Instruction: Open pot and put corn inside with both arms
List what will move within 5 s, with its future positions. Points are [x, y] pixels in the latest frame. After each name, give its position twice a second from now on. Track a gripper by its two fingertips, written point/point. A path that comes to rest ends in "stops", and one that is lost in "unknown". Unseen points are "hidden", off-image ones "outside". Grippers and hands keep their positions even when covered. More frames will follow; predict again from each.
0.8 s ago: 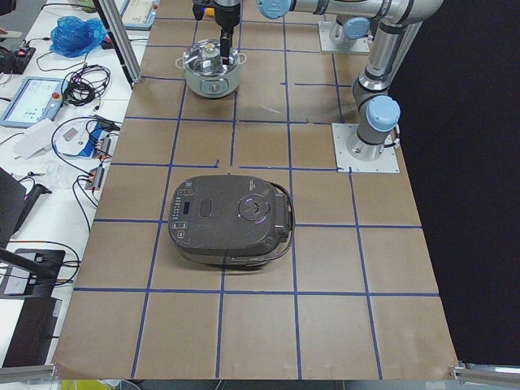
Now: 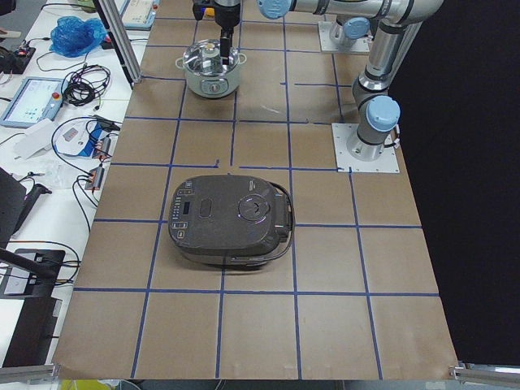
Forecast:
left gripper: [225, 65]/[226, 56] [225, 65]/[226, 56] [225, 65]/[225, 56] [224, 65]/[225, 56] [217, 71]/[217, 62] [213, 68]/[214, 60] [215, 55]/[216, 47] [216, 47]/[217, 38] [213, 51]/[214, 42] [212, 52]/[213, 45] [212, 53]/[212, 48]

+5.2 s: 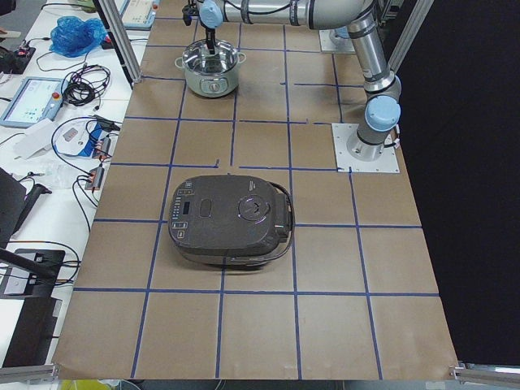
glass pot lid: [210, 56] [209, 50] [206, 52] [197, 85] [204, 132] [199, 135] [198, 138] [199, 141] stops
left gripper: [211, 54]/[211, 49] [210, 47]/[210, 42] [207, 48]/[208, 43] [198, 80]/[199, 75] [203, 131]/[203, 124] [199, 134]/[199, 127] [198, 137]/[199, 130] [198, 139]/[199, 132] [197, 136]/[198, 126] [215, 100]/[216, 91] [232, 68]/[232, 59]
right gripper: outside outside outside outside [207, 55]/[207, 51] [208, 58]/[208, 53] [209, 60]/[209, 54] [213, 51]/[213, 45] [225, 20]/[226, 14] outside outside

